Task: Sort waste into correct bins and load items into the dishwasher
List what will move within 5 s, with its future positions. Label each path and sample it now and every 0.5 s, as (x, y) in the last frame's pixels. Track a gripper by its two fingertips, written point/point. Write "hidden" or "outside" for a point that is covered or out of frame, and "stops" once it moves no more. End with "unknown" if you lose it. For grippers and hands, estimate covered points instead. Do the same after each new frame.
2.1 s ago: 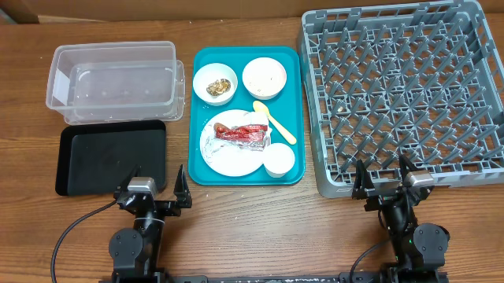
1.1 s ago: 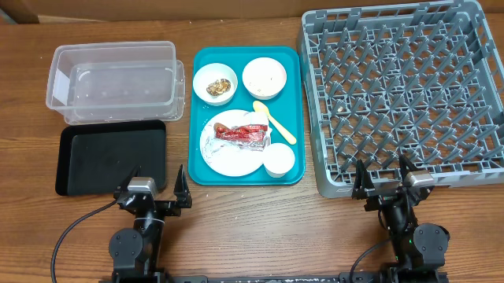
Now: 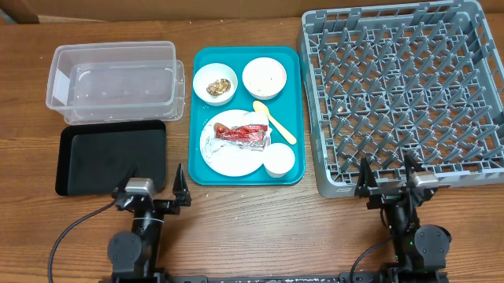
red foil wrapper: (243, 135) (243, 135) (243, 135) (242, 135) (241, 134) (240, 134) (221, 91) (189, 69) (155, 90) hidden (153, 91)
robot's left gripper: (138, 164)/(180, 164) (112, 144)/(163, 146) (134, 90)/(182, 92) (205, 110)/(229, 111) (226, 128)/(240, 134) (231, 130)/(231, 130) (231, 90)/(231, 90) (119, 60)/(119, 60) (103, 82)/(138, 68) (215, 90)/(246, 96) (243, 114)/(265, 125)
robot's right gripper: (365, 158)/(406, 155) (400, 156)/(455, 150) (392, 137)/(444, 136) (373, 136)/(419, 136) (366, 136)/(410, 138) (364, 138)/(407, 140) (364, 139)/(406, 141) (363, 139)/(406, 141) (363, 140)/(406, 142) (363, 145)/(405, 147) (363, 146)/(405, 149)

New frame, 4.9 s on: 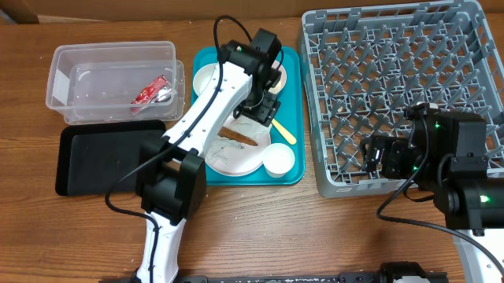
white paper napkin: (254, 123) hidden (229, 90) (143, 90) (130, 93) stops
crumpled white tissue: (220, 146) (220, 146) (220, 146) (220, 146) (220, 146) (220, 146) (220, 146) (222, 147) (222, 131) (182, 97) (125, 82)
robot's left gripper: (242, 110)/(267, 121) (251, 131)/(253, 132) (244, 98)/(245, 98) (119, 71)/(151, 64) (127, 75)/(170, 65) (189, 128)/(231, 130) (210, 137)/(238, 149) (219, 151)/(230, 156) (221, 152)/(221, 152) (185, 77)/(185, 77) (127, 69)/(166, 64)

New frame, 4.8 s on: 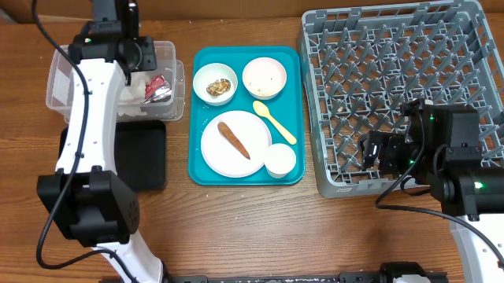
carrot: (233, 140) (233, 140) (233, 140) (233, 141) (230, 137) (192, 124) (141, 151) (126, 179) stops
robot's left gripper: (126, 61)/(152, 58) (162, 106)/(202, 98) (218, 133)/(240, 128) (222, 141)/(240, 136) (230, 141)/(234, 140) (189, 103)/(194, 103) (125, 152)/(130, 150) (122, 178)/(125, 172) (113, 128)/(136, 110) (203, 80)/(232, 94) (221, 89)/(234, 99)

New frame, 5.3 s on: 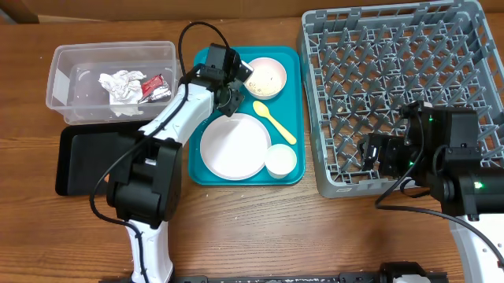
white bowl: hidden hidden (200, 77) (145, 113) (125, 143) (141, 145) (165, 127) (188, 110) (207, 104) (218, 116) (230, 127)
robot's left gripper: (224, 94)/(232, 100) (228, 99)/(229, 99) (218, 81)/(218, 81) (148, 103)/(148, 102) (151, 138)/(151, 138) (123, 138)/(123, 138) (115, 129)/(115, 129) (166, 87)/(167, 87) (242, 126)/(242, 126) (246, 142)/(262, 152) (264, 64)/(281, 80)

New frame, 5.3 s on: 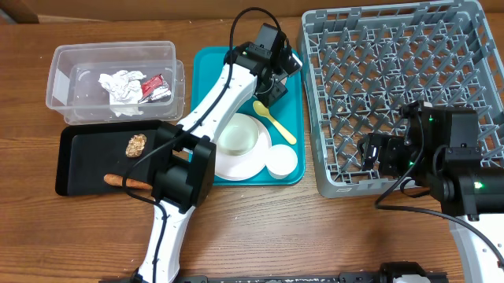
pink bowl: (264, 78) (257, 74) (250, 69) (205, 95) (151, 129) (133, 140) (129, 140) (125, 141) (125, 140) (150, 142) (150, 144)
white rice: hidden hidden hidden hidden (138, 138) (130, 147) (127, 153) (124, 160) stops
robot's left gripper: (265, 82)/(277, 96) (267, 95)/(272, 102) (268, 86)/(268, 86) (234, 71)/(234, 71) (178, 123)/(178, 123) (147, 144)/(147, 144) (124, 133)/(124, 133) (124, 130)/(124, 130) (124, 130)/(123, 129) (123, 130)/(123, 130) (129, 142)/(129, 142)

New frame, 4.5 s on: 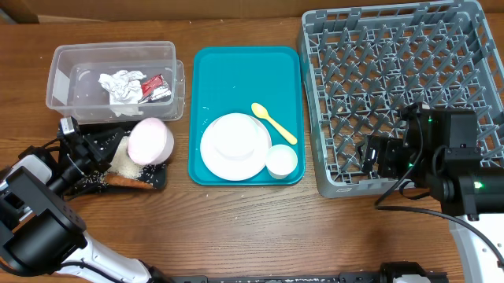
pink bowl: (150, 142) (150, 144) (150, 144) (150, 144) (150, 144) (150, 141) (148, 141) (102, 151) (75, 157) (94, 123) (194, 66)
robot's left gripper: (123, 130)/(123, 130) (129, 142)/(129, 142) (98, 154)/(105, 148) (111, 151)/(113, 150) (161, 135)/(178, 137) (165, 136)/(173, 137) (171, 142)/(172, 142) (124, 133)/(124, 133) (69, 158)/(69, 158) (87, 131)/(87, 131) (211, 61)/(211, 61)

